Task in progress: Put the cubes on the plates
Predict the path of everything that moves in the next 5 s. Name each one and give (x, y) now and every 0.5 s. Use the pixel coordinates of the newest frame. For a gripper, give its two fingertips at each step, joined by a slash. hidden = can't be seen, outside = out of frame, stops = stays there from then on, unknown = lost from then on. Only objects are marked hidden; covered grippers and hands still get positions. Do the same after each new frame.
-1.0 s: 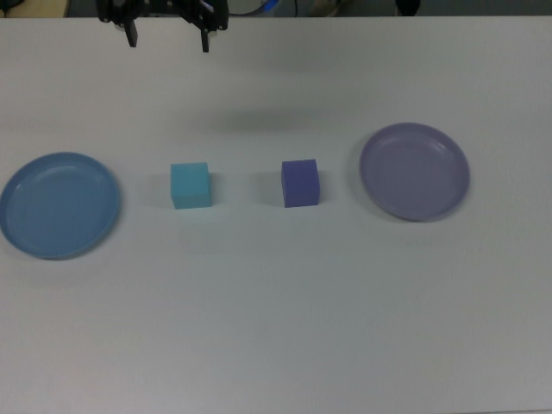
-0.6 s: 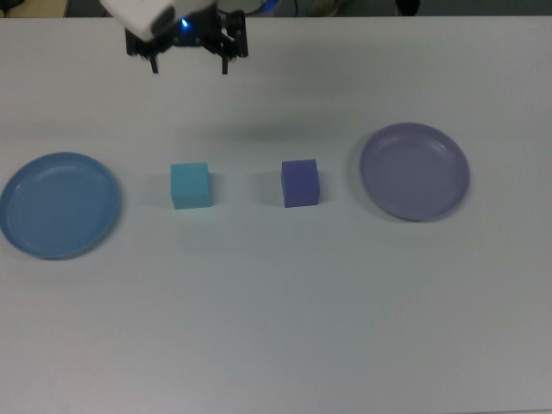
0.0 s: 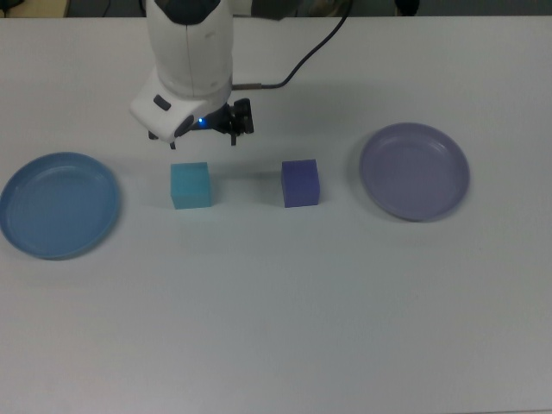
light blue cube: (191, 185) (191, 185) (191, 185) (153, 184) (90, 192) (62, 208) stops
purple cube: (300, 183) (300, 183) (300, 183) (300, 183) (300, 183) (300, 183) (300, 183) (300, 183) (300, 183) (299, 183) (330, 173)
gripper: (174, 142)/(230, 139) (168, 157)/(219, 158) (166, 179)/(215, 181) (156, 184)/(191, 187) (58, 172)/(94, 180) (41, 199)/(78, 208) (41, 187)/(95, 197) (219, 175)/(272, 172) (271, 169)/(320, 163) (275, 173)/(317, 171) (308, 160)/(339, 158)

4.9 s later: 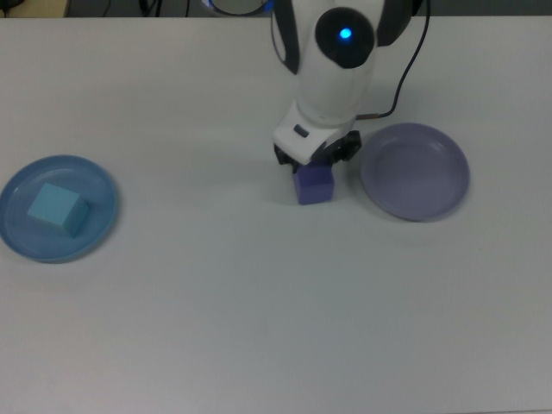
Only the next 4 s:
purple cube: (313, 179) (393, 149) (411, 163) (408, 166) stops
gripper: (297, 168)/(327, 166) (371, 137)/(401, 132) (394, 142)/(429, 137) (375, 114)/(425, 108) (271, 61)/(334, 63) (225, 24)/(291, 26) (210, 32)/(274, 33) (189, 40)/(252, 41) (193, 39)/(257, 40)

